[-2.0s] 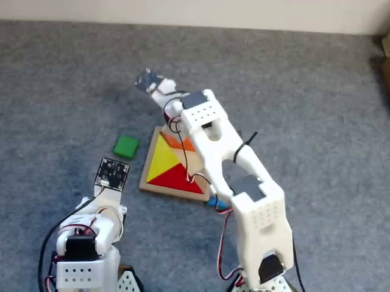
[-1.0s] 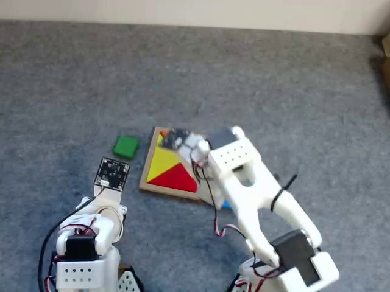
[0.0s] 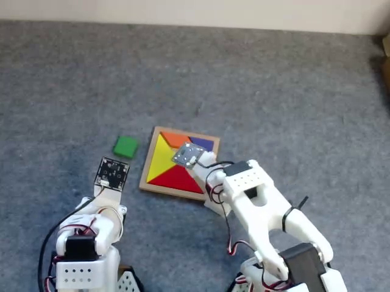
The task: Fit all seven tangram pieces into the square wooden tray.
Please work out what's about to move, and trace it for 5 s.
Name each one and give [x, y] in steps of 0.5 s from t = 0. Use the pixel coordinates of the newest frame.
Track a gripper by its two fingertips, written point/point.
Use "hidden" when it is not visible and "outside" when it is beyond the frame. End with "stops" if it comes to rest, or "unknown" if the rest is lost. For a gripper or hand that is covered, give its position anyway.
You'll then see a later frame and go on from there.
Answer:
right gripper: [221, 214]/[227, 200] [218, 209]/[225, 199] [211, 197]/[221, 193] [200, 183]/[210, 183] [188, 170]/[197, 172] [175, 157]/[184, 161] [171, 152]/[179, 158] [166, 150]/[174, 156] [158, 146]/[166, 152] [158, 151]/[168, 154] [163, 157]/[173, 159]

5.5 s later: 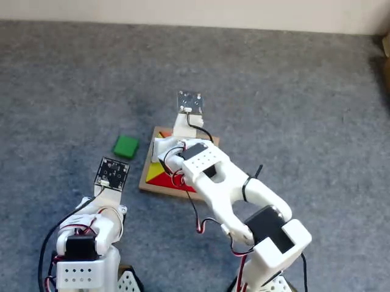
small blue triangle: hidden [172, 161] [171, 157] [170, 154] [170, 151] [170, 151] [170, 151] [169, 151] [168, 151] [171, 159] [172, 158]
right gripper: [167, 163]/[177, 164] [170, 159]/[180, 161] [169, 155]/[180, 158] [169, 152]/[179, 155] [169, 150]/[180, 153] [170, 147]/[182, 152] [171, 146]/[183, 150] [169, 145]/[182, 147] [168, 144]/[180, 144] [169, 158]/[180, 158] [171, 158]/[181, 157]

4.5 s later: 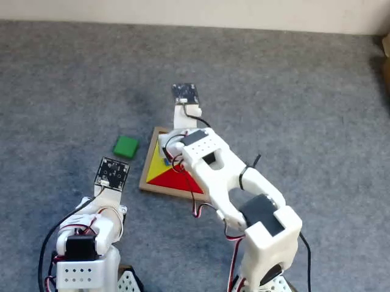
small blue triangle: [171, 159] [172, 158] [172, 158] hidden hidden [179, 150] [177, 150] [173, 148] [172, 148] hidden [173, 151]
right gripper: [169, 158]/[180, 158] [171, 158]/[181, 157] [171, 150]/[180, 150] [172, 166]/[180, 165] [180, 163]/[187, 162] [190, 160]/[197, 159] [187, 163]/[193, 162] [188, 164]/[194, 163] [186, 156]/[192, 154] [173, 158]/[179, 156] [184, 158]/[190, 157]

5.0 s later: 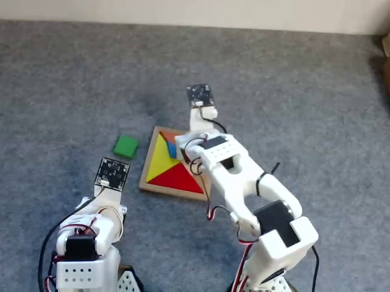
small blue triangle: [173, 151] hidden hidden hidden [182, 152] [182, 152] hidden [180, 151] stops
right gripper: [184, 158]/[190, 157] [172, 153]/[178, 151] [172, 161]/[178, 159] [181, 162]/[187, 160] [188, 169]/[195, 167] [189, 170]/[195, 169] [183, 159]/[189, 158] [186, 152]/[192, 150] [199, 165]/[205, 164] [226, 157]/[231, 156] [228, 194]/[234, 192]

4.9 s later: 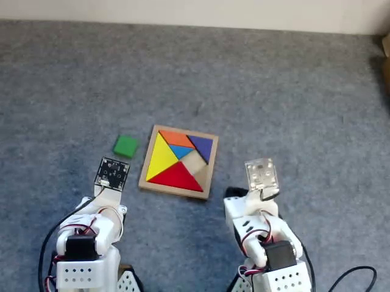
green square piece: [126, 147] [126, 147] [126, 147] [126, 147] [126, 147] [126, 147] [126, 147] [129, 149] [139, 143] [166, 156] [193, 170]
left gripper: [101, 202]/[107, 203] [101, 202]/[107, 203] [101, 198]/[107, 200] [101, 188]/[110, 191] [101, 169]/[118, 175] [102, 151]/[126, 159] [113, 143]/[140, 151] [118, 145]/[141, 150] [129, 138]/[150, 147] [157, 150]/[178, 159] [185, 162]/[205, 172]
right gripper: [228, 190]/[233, 189] [230, 207]/[236, 206] [236, 207]/[242, 207] [240, 207]/[246, 207] stops

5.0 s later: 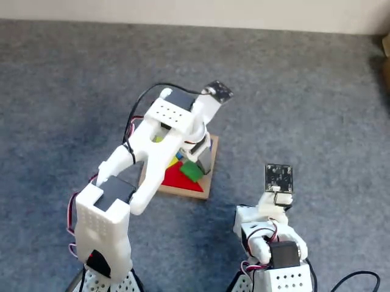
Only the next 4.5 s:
green square piece: [193, 170] [194, 170] [194, 168] [194, 164] stops
left gripper: [185, 162]/[205, 172] [180, 155]/[197, 163] [187, 163]/[195, 168] [187, 152]/[195, 156] [179, 135]/[186, 139] [155, 131]/[161, 136] [114, 157]/[120, 159] [100, 179]/[106, 181] [96, 187]/[102, 188] [87, 191]/[93, 192]

